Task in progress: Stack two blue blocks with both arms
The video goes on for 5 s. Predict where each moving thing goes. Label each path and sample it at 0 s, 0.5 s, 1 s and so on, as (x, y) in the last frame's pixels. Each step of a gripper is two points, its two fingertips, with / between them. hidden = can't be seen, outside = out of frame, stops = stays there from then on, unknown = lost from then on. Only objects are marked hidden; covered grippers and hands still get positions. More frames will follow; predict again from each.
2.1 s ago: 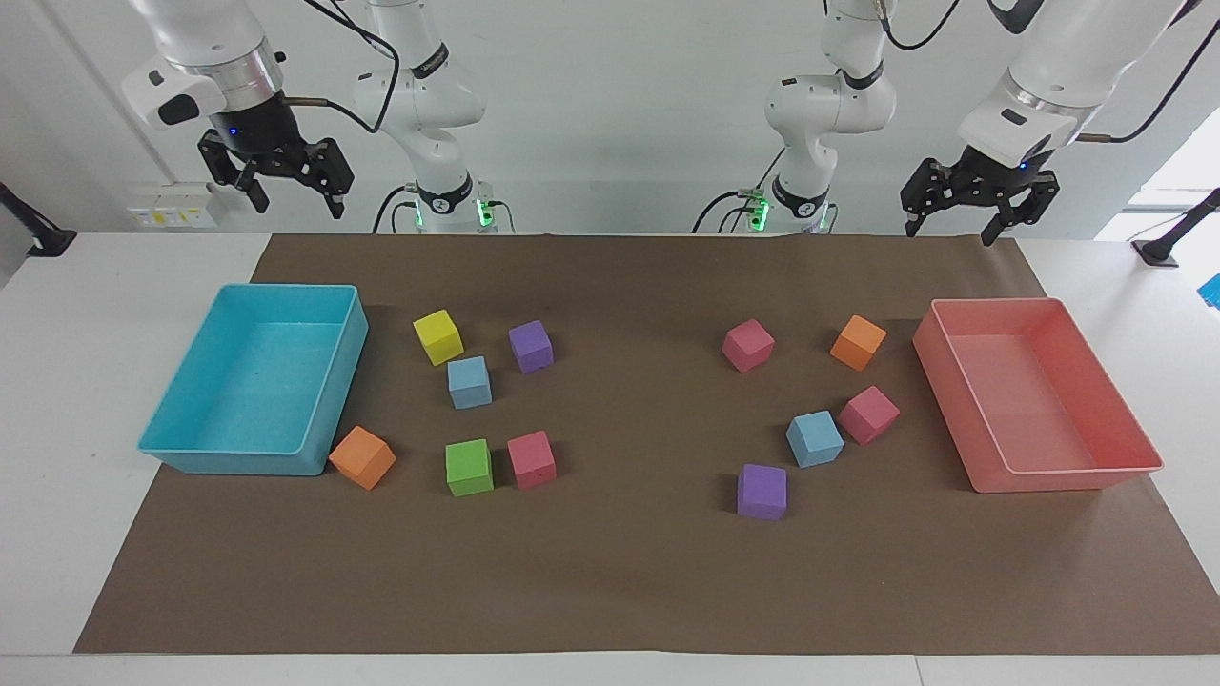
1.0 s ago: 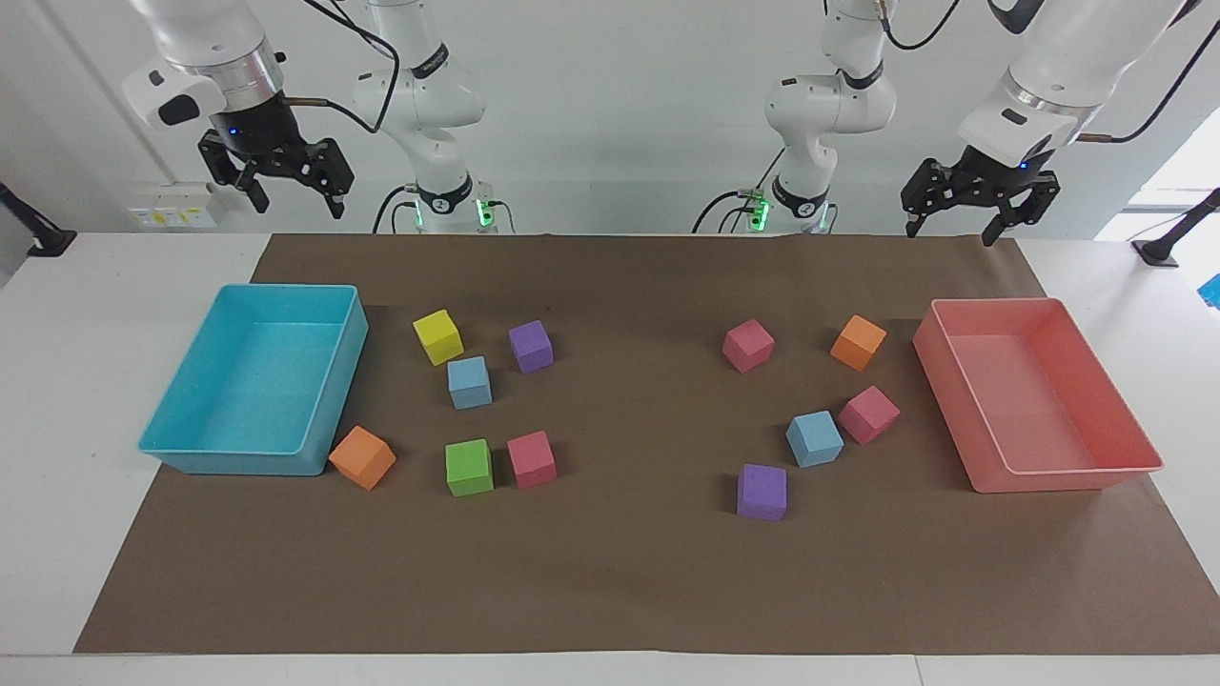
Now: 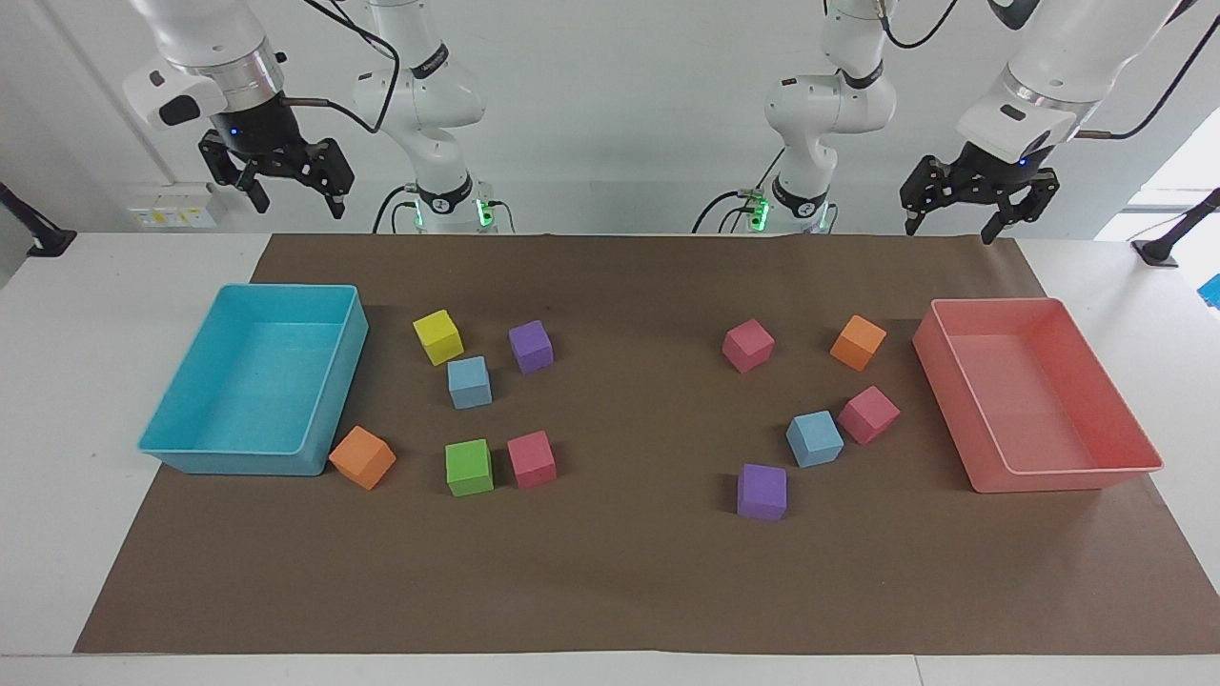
blue block: (469, 383) (469, 383) (469, 383) (469, 383) (469, 383) (469, 383) (467, 385) (466, 382) (465, 376) (497, 362) (588, 380)
robot's right gripper: (272, 210)/(342, 216) (333, 268)/(399, 267) (398, 339)/(457, 336) (437, 374)/(491, 368) (440, 387)/(491, 381) (442, 390)/(492, 383) (453, 392)/(485, 387) (450, 384)/(485, 380) (453, 362)/(490, 358) (527, 372)/(564, 371) (601, 394)/(637, 396)

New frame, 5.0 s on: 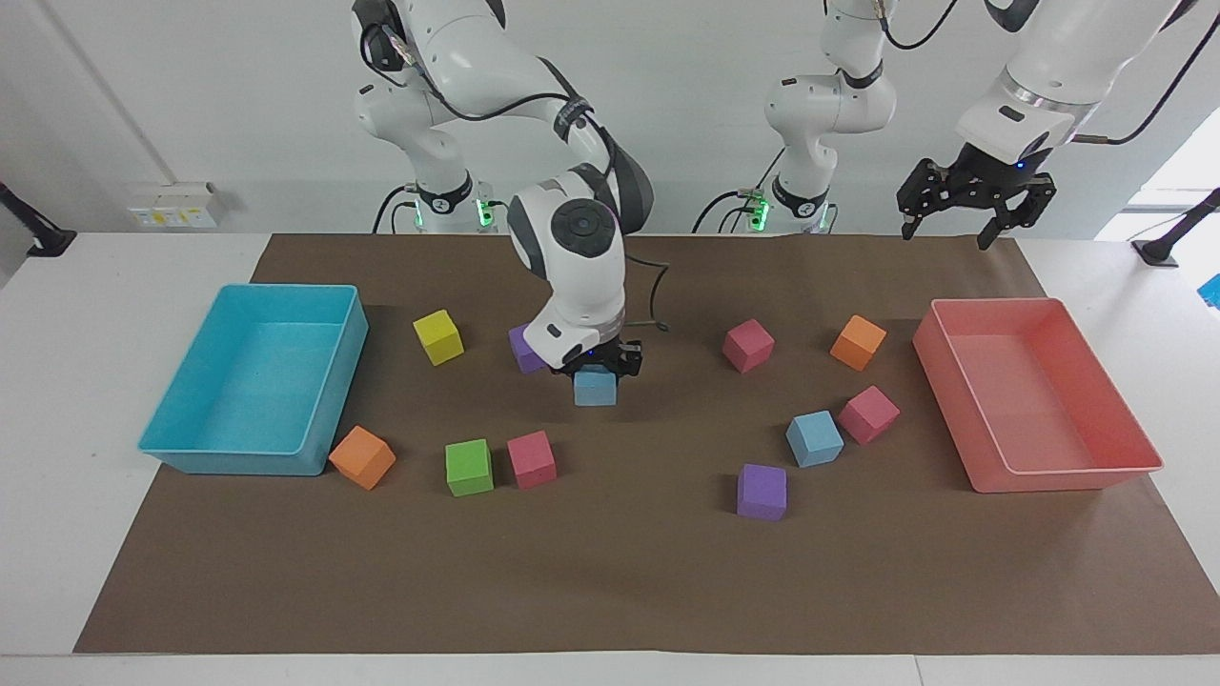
blue block: (595, 381) (640, 397) stops
robot's left gripper: (912, 236)/(983, 245) (911, 236)/(982, 245) (911, 236)/(982, 244) (911, 235)/(982, 244) (912, 235)/(982, 244) (912, 235)/(982, 244) (911, 236)/(982, 244) (912, 237)/(983, 245) (917, 256)/(989, 264) (886, 319)/(955, 327) (850, 358)/(913, 365)
robot's right gripper: (604, 396)/(639, 397) (630, 407)/(664, 407) (629, 408)/(663, 408) (628, 406)/(661, 407) (626, 399)/(677, 399) (611, 383)/(667, 383) (574, 378)/(631, 372) (581, 399)/(615, 387) (605, 399)/(606, 399) stops

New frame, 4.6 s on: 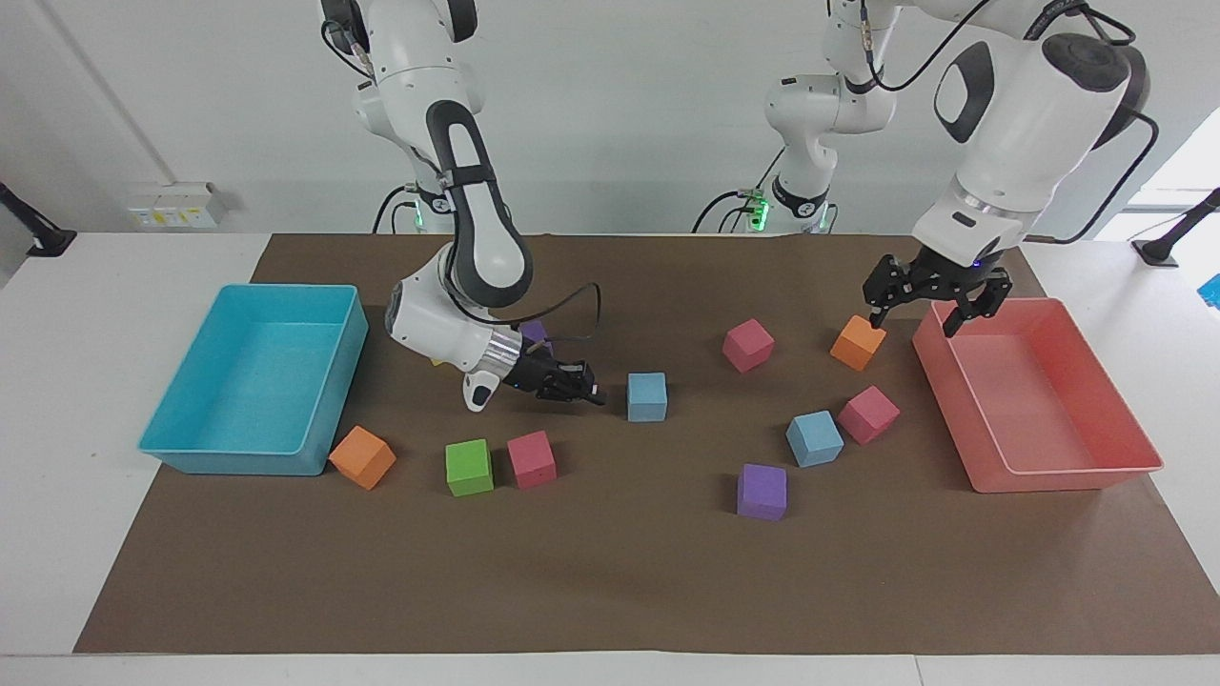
blue block: (814, 438) (814, 438) (814, 438) (814, 438) (814, 438) (815, 437) (824, 430) (815, 414) (772, 390) (711, 380) (665, 380)
robot's left gripper: (872, 335)/(939, 342) (840, 373)/(901, 377) (806, 427)/(861, 426) (800, 436)/(853, 433) (789, 441)/(840, 437) (792, 446)/(831, 442) (805, 448)/(837, 445) (789, 407)/(824, 407) (708, 384)/(743, 385) (659, 384)/(693, 385) (634, 387)/(667, 388)

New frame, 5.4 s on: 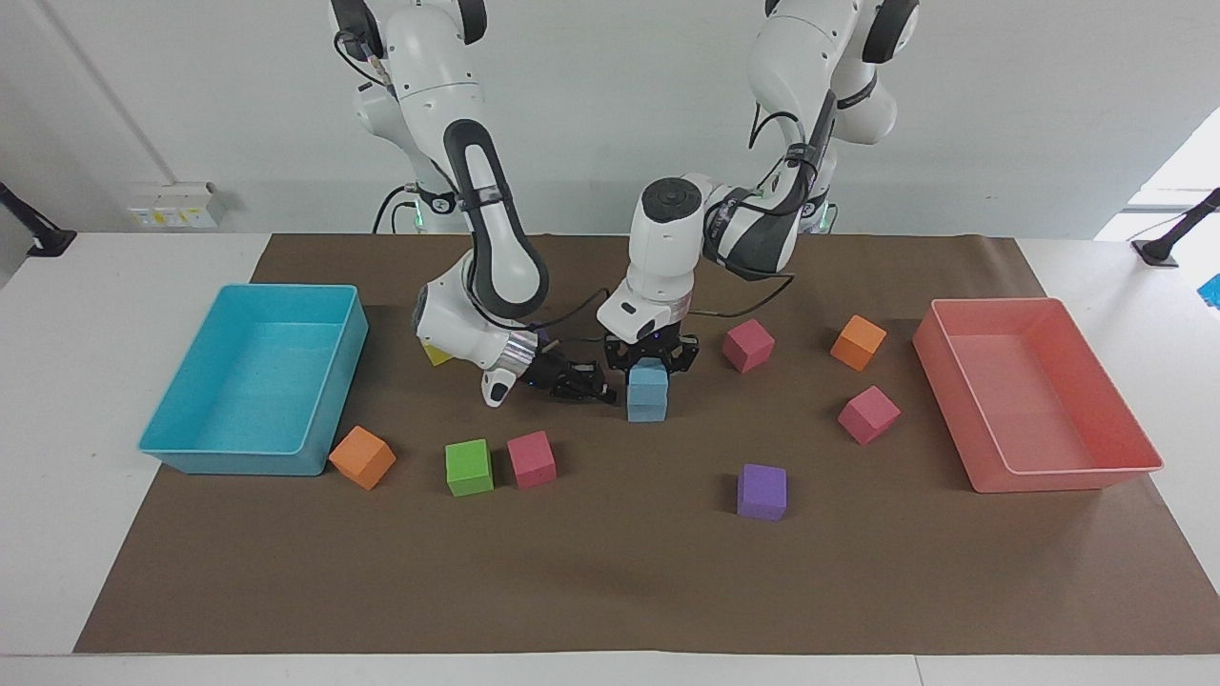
robot's left gripper: (629, 385)/(662, 386) (628, 383)/(661, 385) (630, 383)/(662, 384) (631, 382)/(663, 383) (628, 382)/(667, 382) (626, 384)/(671, 384) (642, 379)/(696, 376) (676, 338)/(733, 333) (748, 316)/(809, 314) (813, 292)/(876, 295) (894, 262)/(962, 268)
robot's right gripper: (612, 402)/(612, 402) (612, 402)/(612, 402) (612, 402)/(612, 402) (612, 402)/(612, 402) (612, 402)/(612, 402) (612, 402)/(612, 402) (611, 403)/(612, 403) (608, 404)/(609, 404) (600, 411)/(601, 410) (564, 415)/(573, 412) (484, 410)/(530, 392)

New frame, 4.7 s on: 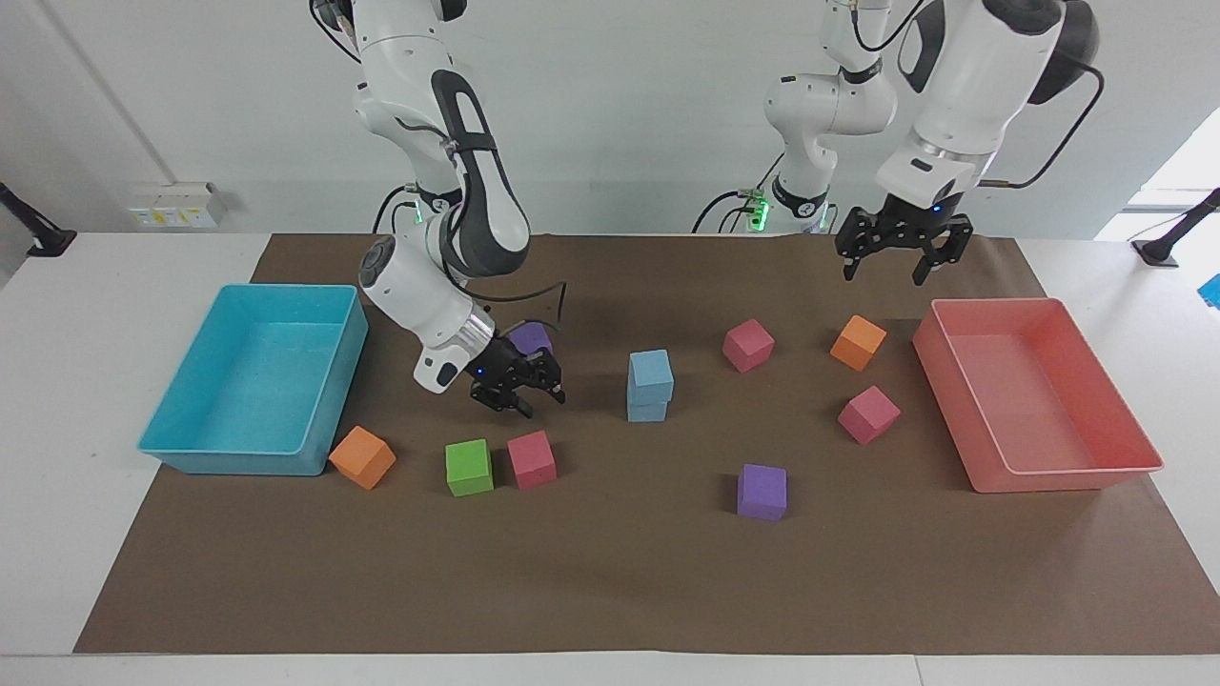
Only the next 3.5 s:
robot's left gripper: (852, 278)/(916, 283) (896, 271)/(966, 279) (891, 261)/(960, 269) (888, 247)/(957, 255) stops
robot's right gripper: (537, 416)/(562, 405) (439, 394)/(490, 378) (362, 352)/(421, 352) (278, 304)/(338, 311) (265, 256)/(332, 263) (257, 218)/(326, 224) (264, 202)/(334, 206) (262, 212)/(333, 216)

